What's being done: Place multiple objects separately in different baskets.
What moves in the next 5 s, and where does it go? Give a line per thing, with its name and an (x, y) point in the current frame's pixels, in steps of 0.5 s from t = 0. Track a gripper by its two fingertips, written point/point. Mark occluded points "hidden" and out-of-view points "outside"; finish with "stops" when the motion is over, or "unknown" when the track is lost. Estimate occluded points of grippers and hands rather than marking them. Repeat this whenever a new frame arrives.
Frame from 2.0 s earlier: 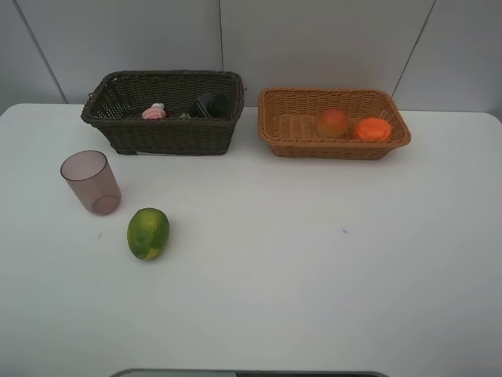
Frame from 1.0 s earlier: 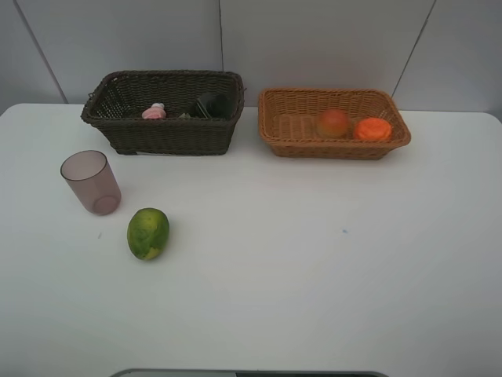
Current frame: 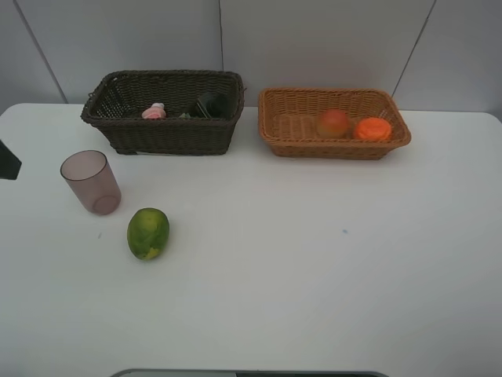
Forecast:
translucent mauve cup: (91, 182) (91, 182) (91, 182) (91, 182) (96, 182) (101, 182) (101, 181) (97, 170) (85, 97) (88, 54) (117, 71)
left gripper: outside outside (84, 169)/(131, 188) (92, 176)/(138, 196) (104, 184)/(132, 197) (116, 192)/(127, 199) (118, 193)/(127, 199) (115, 183)/(124, 188) (110, 109)/(119, 113) (115, 63)/(124, 67) (138, 76)/(147, 80)

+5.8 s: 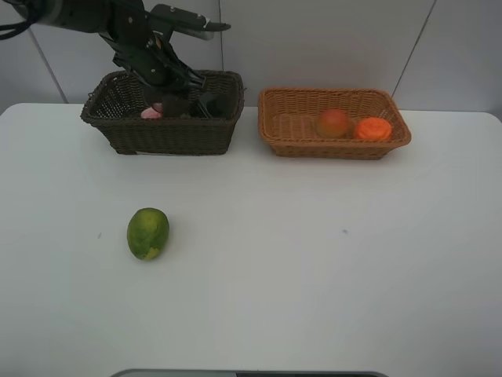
left gripper: (177, 97)/(186, 101) (154, 87)/(185, 96) (133, 77)/(170, 85) (121, 123)/(157, 131) (113, 200)/(145, 214) (116, 218)/(155, 231) (115, 227)/(169, 236) (120, 233)/(173, 239) (121, 240)/(173, 247) (125, 246)/(168, 252) (126, 247)/(167, 252)

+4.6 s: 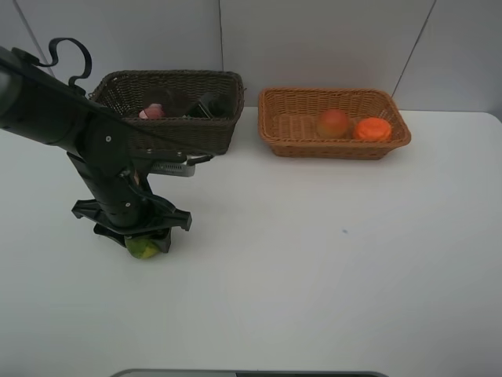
green mango: (145, 233) (145, 233) (152, 194) (204, 143) (260, 114) (285, 101) (293, 109) (299, 115) (300, 121) (302, 126) (305, 126)
left gripper: (126, 247)/(166, 253) (126, 247)/(167, 252) (134, 209)/(176, 213) (185, 157)/(227, 160) (242, 124)/(280, 126) (268, 109)/(303, 108) (278, 116)/(311, 116) (283, 120)/(316, 120) (281, 123)/(319, 122) (278, 122)/(321, 122) (277, 107)/(318, 112)

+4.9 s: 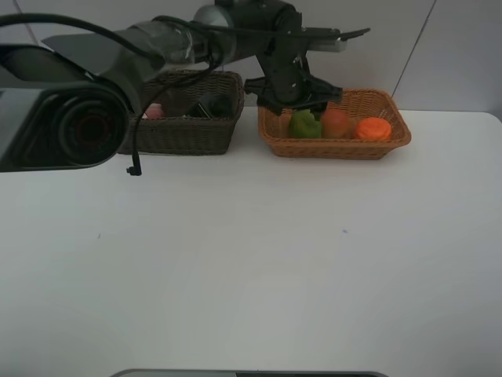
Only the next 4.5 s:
left gripper: (278, 115)/(319, 120) (269, 79)/(314, 87) (203, 28)/(258, 39) (95, 38)/(157, 45) outside outside outside outside outside outside

